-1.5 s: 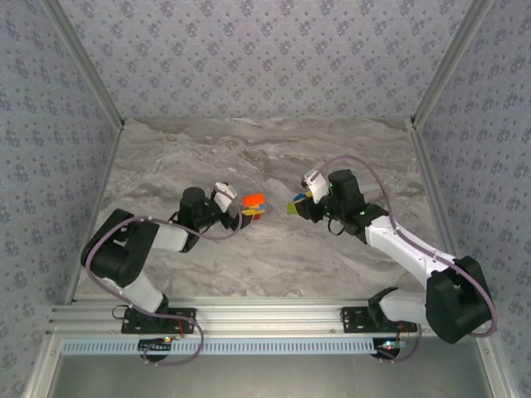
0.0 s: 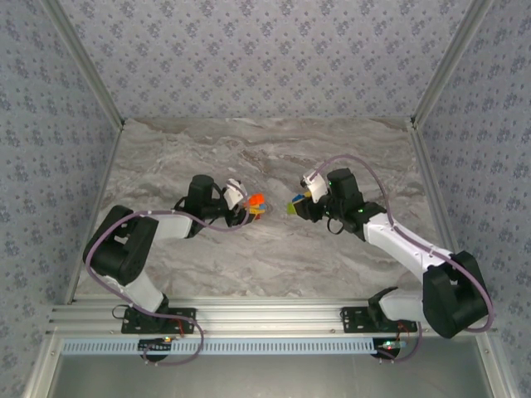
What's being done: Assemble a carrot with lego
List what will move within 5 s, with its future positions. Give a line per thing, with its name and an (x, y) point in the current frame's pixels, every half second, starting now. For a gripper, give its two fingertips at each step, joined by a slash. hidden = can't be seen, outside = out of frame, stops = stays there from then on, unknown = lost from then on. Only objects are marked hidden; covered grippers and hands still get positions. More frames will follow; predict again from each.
multicolored lego stack: (256, 206) (256, 207) (256, 207) (257, 209) (258, 211) (260, 213) (261, 215) stops
blue lego brick: (299, 199) (287, 194) (275, 188) (274, 183) (271, 187) (267, 193) (266, 197) (267, 198) stops
robot's left gripper: (252, 198)/(258, 211) (253, 199)/(258, 209) (253, 200)/(257, 208) (254, 201)/(257, 209) (257, 204)/(259, 211) (258, 206)/(261, 213) stops
robot's right gripper: (295, 204)/(301, 199) (290, 199)/(296, 194) (272, 194)/(275, 187) (269, 190)/(270, 183) (271, 193)/(269, 186) (264, 202)/(263, 195) (265, 204)/(265, 198) (265, 204)/(264, 198) stops

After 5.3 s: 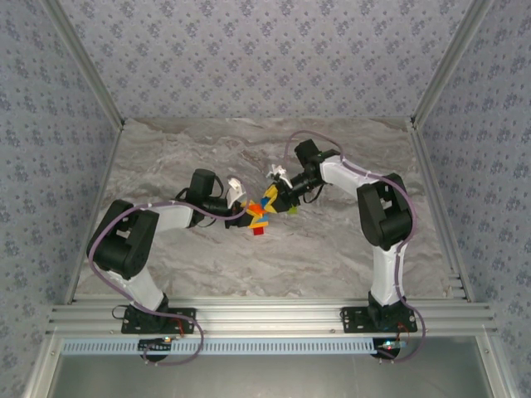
multicolored lego stack: (258, 219) (258, 219) (256, 221) (255, 222) (254, 223) (253, 224) (253, 224) (253, 215) (253, 208) (253, 204) (252, 202)
blue lego brick: (265, 202) (265, 202) (264, 205) (263, 205) (262, 206) (261, 206) (261, 206) (261, 199) (261, 194) (260, 189) (259, 186)
robot's left gripper: (257, 209)/(258, 215) (257, 209)/(258, 216) (255, 211)/(257, 218) (254, 211)/(256, 218) (253, 213)/(255, 219) (252, 213)/(254, 219) (252, 213)/(254, 219) (251, 201)/(254, 208) (252, 199)/(254, 207) (254, 194)/(258, 202) (249, 184)/(257, 194)
robot's right gripper: (265, 209)/(264, 203) (265, 209)/(264, 204) (264, 212)/(263, 206) (264, 212)/(262, 207) (263, 214)/(261, 209) (262, 214)/(260, 209) (262, 214)/(261, 209) (268, 230)/(267, 216) (274, 220)/(277, 202) (301, 177)/(324, 168) (329, 169)/(360, 168)

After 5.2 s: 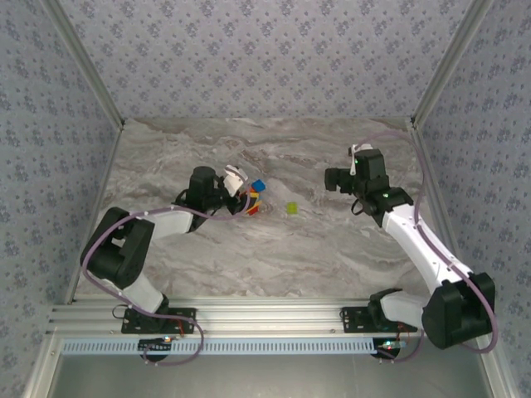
multicolored lego stack: (251, 201) (251, 201) (251, 201) (251, 201) (251, 202) (251, 203) (255, 205) (258, 206) stops
blue lego brick: (258, 186) (258, 186) (258, 186) (257, 185) (256, 185) (255, 185) (253, 186) (248, 193) hidden hidden (245, 199)
robot's left gripper: (248, 183)/(257, 194) (247, 187)/(256, 200) (215, 177)/(233, 188) (190, 189)/(206, 188) (219, 187)/(233, 189) (227, 192)/(241, 195) (233, 198)/(247, 203) (237, 204)/(251, 209) (245, 213)/(259, 219) (244, 210)/(260, 220) (238, 202)/(255, 215)
robot's right gripper: (332, 173)/(363, 173) (331, 171)/(363, 172) (312, 187)/(341, 191) (303, 200)/(331, 199) (301, 200)/(329, 199) (299, 200)/(327, 198) (298, 200)/(327, 198) (298, 201)/(326, 199) (297, 202)/(325, 200) (297, 204)/(325, 201) (293, 206)/(320, 202)

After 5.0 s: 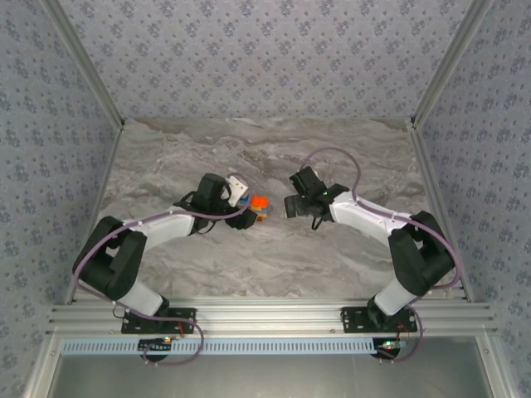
green lego brick: hidden hidden hidden hidden hidden hidden (297, 210) (280, 215) (278, 211) (276, 208) (275, 206)
robot's left gripper: (238, 202)/(255, 215) (236, 196)/(253, 210) (233, 197)/(250, 211) (233, 197)/(250, 211) (233, 197)/(250, 211) (232, 198)/(249, 211) (233, 198)/(250, 211) (239, 200)/(253, 215) (245, 205)/(254, 222) (252, 191)/(259, 210) (256, 196)/(260, 210)
robot's right gripper: (293, 206)/(320, 202) (285, 213)/(307, 209) (279, 214)/(299, 211) (282, 212)/(299, 210) (288, 208)/(299, 207) (291, 214)/(298, 212) (293, 214)/(300, 210) (281, 219)/(283, 214) (278, 213)/(280, 207) stops

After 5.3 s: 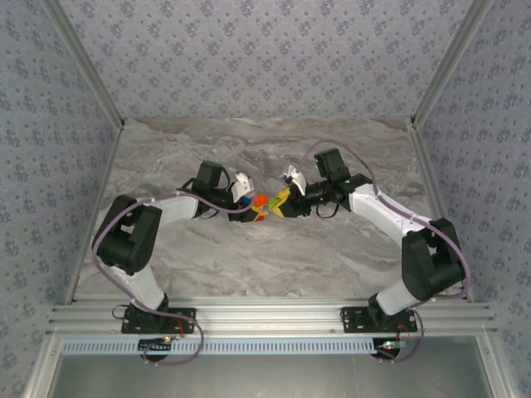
multicolored lego stack: (260, 208) (260, 210) (259, 213) (258, 217) stops
green lego brick: (274, 204) (272, 198) (273, 191) (272, 187) (271, 187) (267, 196) (265, 198) (267, 199) stops
robot's left gripper: (258, 200)/(261, 212) (258, 202)/(261, 211) (257, 206)/(259, 214) (259, 207)/(260, 214) (258, 211)/(258, 217) stops
robot's right gripper: (274, 208)/(276, 203) (273, 204)/(275, 199) (275, 194)/(277, 188) (273, 195)/(274, 189) (271, 190)/(272, 184) (266, 201)/(267, 195) (266, 203)/(266, 198) (268, 202)/(268, 197) (268, 204)/(268, 199) stops

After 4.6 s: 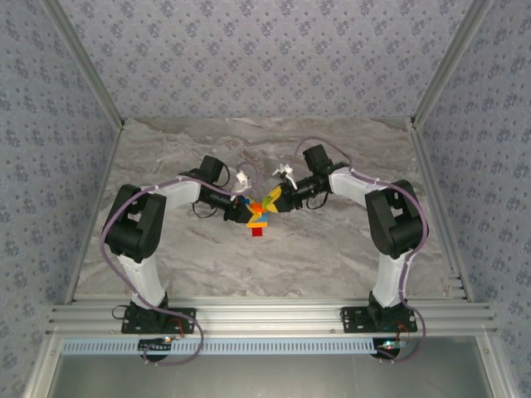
multicolored lego stack: (257, 219) (257, 219) (257, 219) (257, 219) (257, 219) (257, 218) (258, 217) (260, 212) (261, 207) stops
robot's left gripper: (257, 211)/(258, 217) (257, 211)/(258, 217) (257, 212)/(258, 218) (257, 212)/(258, 218) (257, 212)/(258, 218) (257, 212)/(258, 217) (257, 211)/(258, 216) (261, 207)/(262, 214) (260, 199)/(262, 208) (259, 195)/(263, 208) (256, 191)/(263, 209)
robot's right gripper: (267, 206)/(267, 202) (267, 206)/(266, 202) (267, 207)/(267, 202) (267, 208)/(266, 203) (266, 207)/(266, 203) (266, 207)/(266, 203) (271, 215)/(274, 199) (288, 203)/(298, 182) (307, 197)/(332, 189) (307, 197)/(333, 190) (303, 200)/(328, 192)

